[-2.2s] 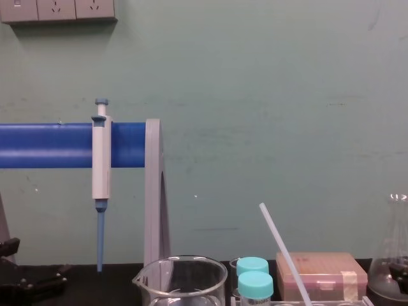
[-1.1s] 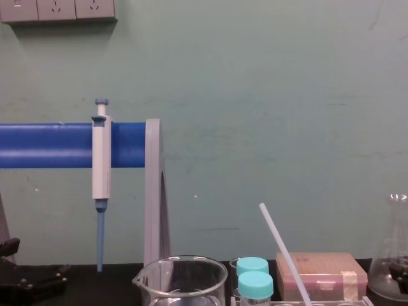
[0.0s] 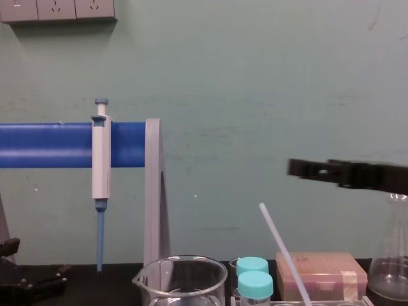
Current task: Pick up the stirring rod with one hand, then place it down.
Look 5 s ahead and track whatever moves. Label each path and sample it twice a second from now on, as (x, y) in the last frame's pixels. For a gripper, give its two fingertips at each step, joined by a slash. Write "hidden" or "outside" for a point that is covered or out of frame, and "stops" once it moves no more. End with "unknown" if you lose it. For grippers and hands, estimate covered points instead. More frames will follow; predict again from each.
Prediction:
white translucent stirring rod: (300, 283) (300, 283) (300, 283) (300, 283) (300, 282) (300, 280) (308, 261) (325, 221) (347, 133) (355, 137) (355, 143)
right black gripper: (289, 167)/(330, 166) (274, 191)/(313, 188) (258, 215)/(296, 209) (242, 239)/(279, 231) (251, 236)/(274, 230) (259, 232)/(268, 230) (272, 210)/(279, 206) (298, 165)/(306, 161) (331, 77)/(341, 75) (338, 81)/(347, 80) (336, 87)/(345, 85)

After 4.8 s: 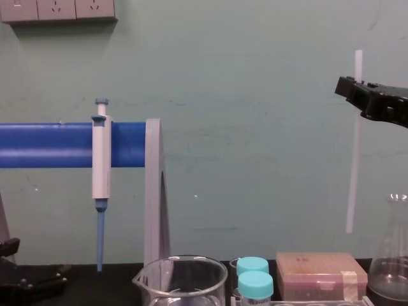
white translucent stirring rod: (356, 142) (354, 145) (354, 145) (352, 149) (351, 152) (350, 154) (337, 173) (323, 204) (313, 238) (309, 260) (308, 270)
right black gripper: (337, 86)/(346, 84) (335, 89)/(344, 87) (335, 89)/(344, 87) (332, 92)/(342, 91) (331, 96)/(340, 94) (330, 98)/(339, 96) (316, 114)/(326, 112) (300, 144)/(310, 142) (289, 179)/(298, 176) (283, 204)/(292, 201) (282, 214)/(290, 211)

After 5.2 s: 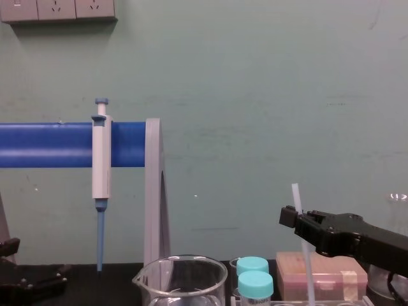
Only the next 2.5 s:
white translucent stirring rod: (308, 272) (304, 278) (302, 281) stops
right black gripper: (282, 217)/(291, 214) (274, 217)/(291, 211) (268, 216)/(295, 206) (323, 209)/(353, 206) (370, 224)/(398, 226) (381, 249)/(407, 251)

